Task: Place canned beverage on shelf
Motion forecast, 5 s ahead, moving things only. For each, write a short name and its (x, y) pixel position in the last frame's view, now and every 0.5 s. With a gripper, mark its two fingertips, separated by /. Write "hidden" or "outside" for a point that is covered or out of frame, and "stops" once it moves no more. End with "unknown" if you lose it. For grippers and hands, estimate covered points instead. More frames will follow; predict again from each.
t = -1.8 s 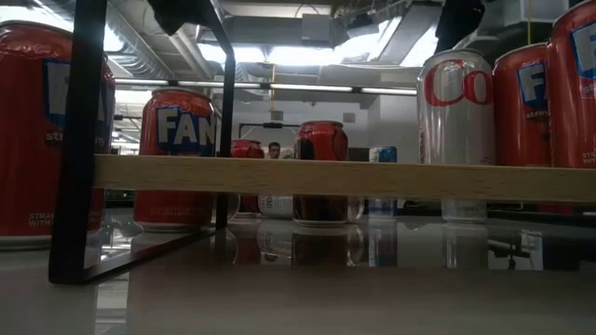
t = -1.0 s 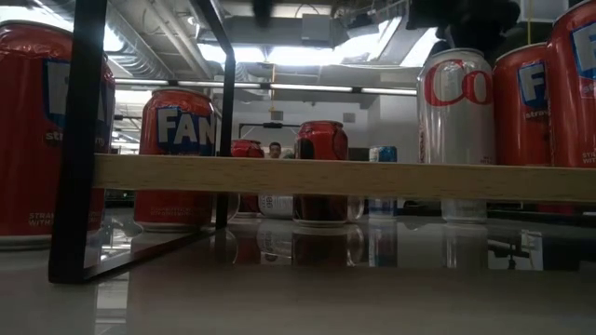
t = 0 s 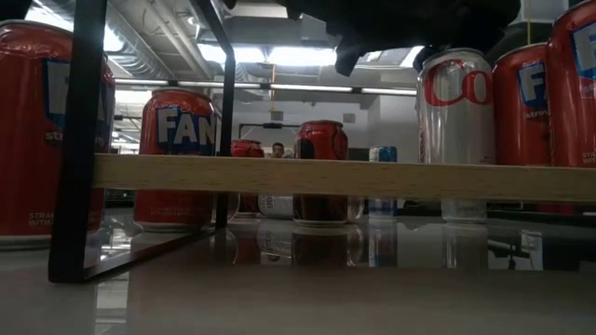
robot's left gripper: (453, 39)/(458, 32) (438, 59)/(443, 54) (427, 67)/(432, 63) (439, 40)/(445, 35) (444, 40)/(450, 34) (430, 62)/(436, 57) (424, 67)/(429, 63) (417, 19)/(422, 15) outside outside (251, 33)/(251, 29)
robot's right gripper: (434, 91)/(416, 104) (445, 89)/(421, 107) (456, 87)/(426, 107) (448, 91)/(421, 107) (445, 87)/(418, 105) (455, 84)/(425, 106) (463, 85)/(430, 107) (451, 75)/(423, 97) (438, 52)/(414, 68) (437, 68)/(424, 77) (441, 79)/(429, 91)

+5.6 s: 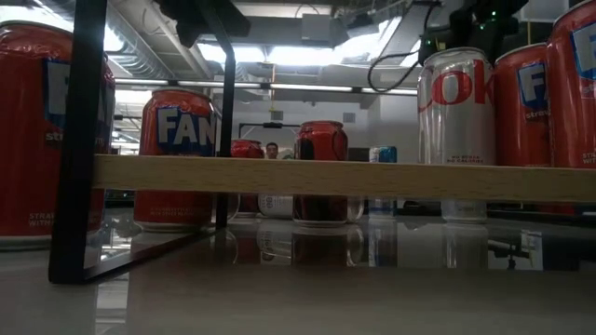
silver Diet Coke can: (464, 170) (464, 170) (464, 170) (463, 169) (468, 167) hidden (406, 14) (430, 0) (475, 0) (500, 4) (485, 23)
robot's left gripper: (251, 33)/(252, 30) (251, 34)/(252, 30) (251, 34)/(252, 30) (251, 34)/(252, 30) (251, 34)/(252, 30) (251, 34)/(252, 30) (251, 34)/(252, 30) (253, 31)/(253, 27) outside outside outside
robot's right gripper: (465, 130)/(446, 139) (464, 153)/(444, 157) (463, 157)/(448, 159) (460, 157)/(449, 159) (459, 135)/(452, 140) (432, 77)/(428, 85) (416, 0)/(405, 20) outside outside outside outside/(460, 4)

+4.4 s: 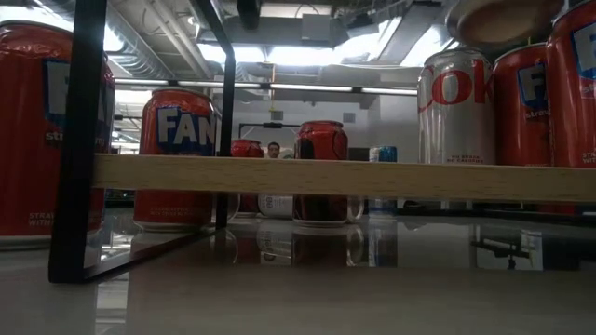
silver Diet Coke can: (503, 0) (488, 19) (480, 55) (474, 65) (469, 70) (476, 82) stops
robot's right gripper: outside outside outside/(452, 37) (502, 8)/(448, 44) (498, 22)/(444, 55) (505, 29)/(449, 62) (521, 21)/(443, 66) (524, 20)/(440, 67) outside/(425, 14) outside outside/(359, 19)

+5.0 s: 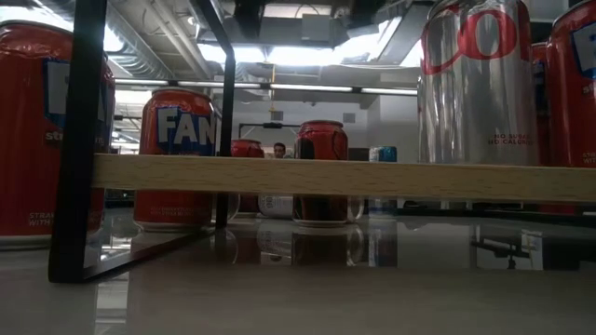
silver Diet Coke can: (478, 82) (479, 82) (482, 85) (487, 89) (486, 90) (486, 90) (482, 92) (476, 96) (476, 96) (480, 96) (492, 96)
robot's right gripper: outside/(359, 19) (423, 17)/(375, 47) (446, 33)/(392, 55) (459, 46)/(407, 60) (435, 48)/(394, 57) (436, 30)/(391, 48) (491, 33)/(418, 58) (456, 43)/(399, 56) (408, 48)/(372, 51) (412, 62)/(375, 62) (415, 50)/(378, 55)

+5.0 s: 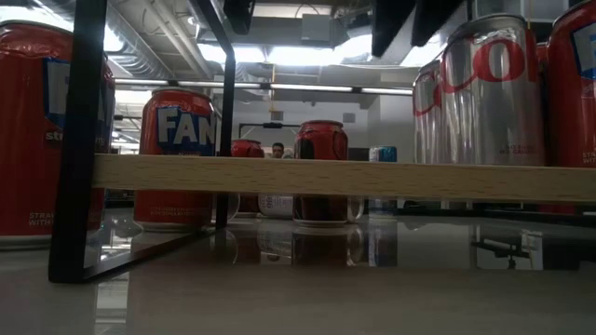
silver Diet Coke can: (449, 120) (449, 120) (449, 120) (450, 119) (453, 117) (459, 112) stops
silver Diet Coke can: (492, 96) (492, 96) (492, 96) (492, 95) (499, 92) (513, 84) (522, 79) stops
robot's left gripper: outside outside outside outside outside outside outside (343, 1)/outside (327, 27)/(337, 6) (260, 13)/outside (253, 9)/outside
robot's right gripper: (415, 50)/(378, 55) (395, 19)/(378, 22) (417, 93)/(404, 90) (417, 113)/(397, 115) (424, 103)/(399, 116) (427, 101)/(399, 109) (405, 73)/(383, 84) (397, 62)/(373, 72) (357, 89)/(354, 99) (321, 122)/(326, 128) (299, 155)/(308, 160)

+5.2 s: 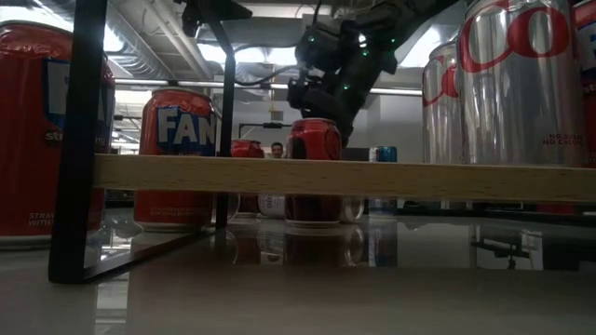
silver Diet Coke can: (310, 198) (310, 198) (310, 198) (312, 198) (318, 197) (316, 159) (311, 112) (309, 82) (309, 52) (318, 44) (330, 40)
robot's left gripper: (252, 13)/outside (252, 15)/outside (252, 15)/outside (252, 16)/outside (251, 17)/outside (251, 17)/outside (254, 9)/outside (253, 4)/outside (251, 10)/outside (258, 11)/outside (273, 11)/outside
robot's right gripper: (296, 164)/(305, 170) (296, 168)/(306, 173) (287, 160)/(305, 173) (292, 180)/(309, 190) (309, 206)/(326, 207) (310, 186)/(317, 187) (302, 113)/(309, 121) (299, 74)/(304, 85) (304, 49)/(297, 68) (315, 14)/(301, 44) (329, 25)/(314, 56)

